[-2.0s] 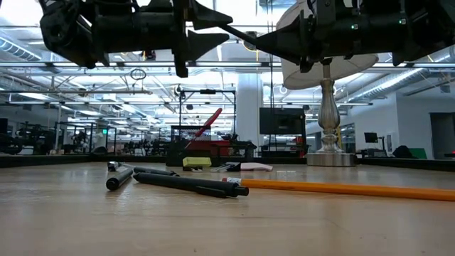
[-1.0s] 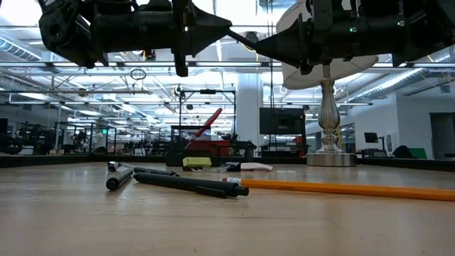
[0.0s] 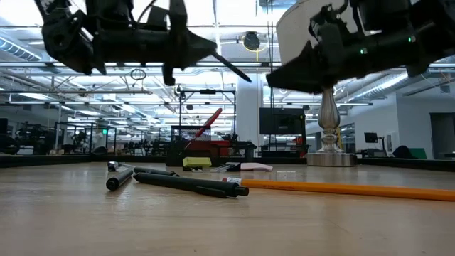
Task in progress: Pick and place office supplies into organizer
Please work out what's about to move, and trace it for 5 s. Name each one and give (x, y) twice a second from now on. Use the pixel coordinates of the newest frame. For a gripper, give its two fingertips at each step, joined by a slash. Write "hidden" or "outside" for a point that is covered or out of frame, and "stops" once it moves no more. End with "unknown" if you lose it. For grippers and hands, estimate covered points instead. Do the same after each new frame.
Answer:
black pen: (227, 63) (201, 76) (194, 91) (192, 100) (190, 110) (187, 120) (186, 128) (185, 133) (184, 138) stops
robot's left gripper: (215, 46)/(215, 44) (193, 62)/(194, 60) (190, 81)/(191, 80) (186, 80)/(188, 79) (185, 89)/(186, 89) (189, 109)/(191, 108) (186, 110)/(194, 107) (196, 96)/(206, 89) (211, 64)/(218, 50) (212, 24)/(216, 2) (192, 22)/outside
robot's right gripper: (266, 81)/(269, 86) (285, 103)/(285, 108) (285, 99)/(285, 104) (285, 99)/(286, 104) (285, 99)/(285, 104) (285, 99)/(285, 104) (285, 100)/(286, 105) (289, 108)/(289, 113) (321, 91)/(314, 104) (414, 73)/(397, 86) (443, 114)/(422, 120)

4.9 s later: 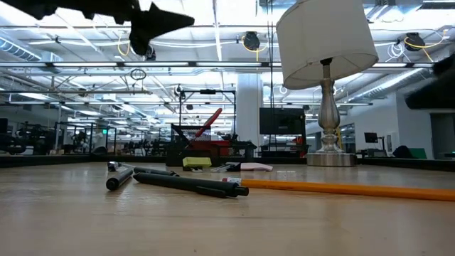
orange pencil: (343, 188) (343, 188) (343, 188) (337, 188) (328, 167) (323, 159) (322, 170) (321, 180) stops
robot's left gripper: (195, 22)/outside (191, 14)/outside stops
robot's right gripper: (435, 98)/(413, 106) (415, 177)/(401, 173) (438, 208)/(428, 204) (424, 223)/(422, 222) (391, 171)/(390, 171) (364, 118)/(364, 118) (368, 101)/(367, 101) (414, 171)/(399, 173) (397, 206)/(386, 200) (392, 211)/(382, 203) (386, 212)/(381, 207)

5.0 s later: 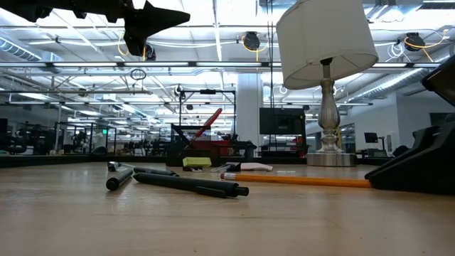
orange pencil: (321, 182) (321, 181) (312, 181) (304, 159) (294, 113) (276, 67) (256, 31) (238, 23) (233, 16) (229, 12) (226, 12)
robot's left gripper: (190, 15)/outside (190, 15)/outside (190, 14)/outside (190, 14)/outside (190, 12)/outside (191, 10)/outside (190, 15)/outside (190, 15)/outside (190, 18)/outside (190, 9)/outside outside
robot's right gripper: (386, 212)/(381, 207) (378, 210)/(377, 209) (368, 192)/(368, 191) (356, 161)/(355, 161) (343, 118)/(342, 118) (320, 71)/(320, 72) (292, 42)/(292, 43) (276, 26)/(276, 26) (270, 31)/(270, 32) (262, 25)/(262, 25) (260, 26)/(260, 26)

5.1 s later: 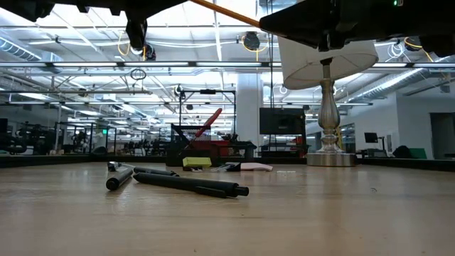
orange pencil: (226, 12) (217, 28) (207, 43) (197, 57) (186, 69) (175, 81) (181, 99) (185, 116) (182, 128) stops
robot's left gripper: outside (192, 3)/(192, 0) (192, 24)/(193, 22) (171, 36)/(173, 34) (166, 56)/(167, 54) (164, 58)/(165, 57) (178, 73)/(180, 72) (183, 94)/(186, 93) (185, 88)/(187, 88) (180, 70)/(190, 59) (183, 41)/(191, 25)
robot's right gripper: (260, 25)/(260, 26) (259, 16)/(262, 22) (298, 16)/(302, 21) (315, 17)/(319, 21) (315, 17)/(319, 22) (314, 23)/(317, 27) (314, 23)/(317, 27) (313, 29)/(316, 31) (313, 34)/(316, 36) (303, 33)/(301, 42) (290, 86)/(287, 94)

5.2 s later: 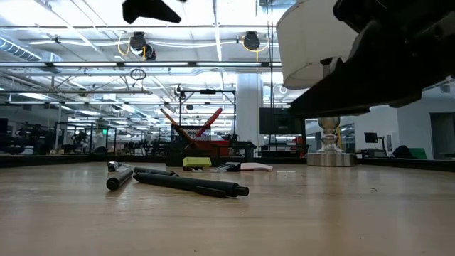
black pen with clip: (191, 185) (191, 185) (191, 185) (193, 184) (195, 182) (195, 181) (195, 181) (189, 180) (181, 180) (181, 177) (202, 142)
black pen: (119, 178) (119, 178) (119, 178) (118, 179) (115, 179) (114, 179) (113, 179) (98, 180) (80, 180) (34, 180) hidden
robot's left gripper: (181, 21)/(187, 1) (175, 33)/(179, 8) (174, 27)/(177, 2) (175, 27)/(177, 0) (174, 26)/outside (174, 26)/outside (175, 25)/outside (176, 22)/outside (175, 22)/outside (175, 22)/outside (174, 26)/outside
robot's right gripper: (293, 112)/(290, 117) (257, 168)/(259, 168) (225, 200)/(233, 196) (246, 232)/(252, 224) (304, 240)/(303, 233) (309, 233)/(303, 223) (273, 207)/(270, 200) (248, 216)/(249, 208) (243, 230)/(246, 221) (241, 214)/(241, 213) (250, 128)/(250, 128)

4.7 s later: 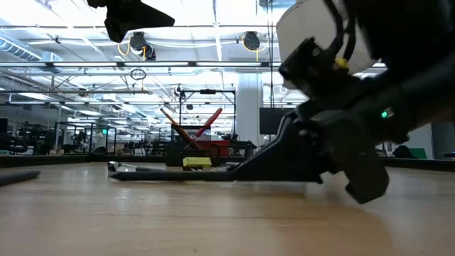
black pen with clip: (185, 176) (213, 119) (224, 97) (222, 108) (218, 108) (213, 99) (211, 92) (210, 85) (212, 75) (218, 42) (217, 10)
robot's left gripper: (175, 22)/outside (174, 27)/outside (170, 54)/(169, 29) (176, 86)/(176, 58) (182, 106)/(181, 70) (182, 117)/(182, 81) (186, 101)/(185, 81) (185, 95)/(185, 88) (193, 91)/(193, 86) (213, 61)/(212, 56) outside
robot's right gripper: (239, 176)/(239, 175) (254, 117)/(255, 117) (271, 86)/(271, 86) (277, 95)/(277, 95) (271, 95)/(271, 95) (263, 86)/(262, 87) (258, 80)/(258, 81) (252, 74)/(252, 74) (245, 57)/(243, 62) outside (317, 7)/(311, 20)

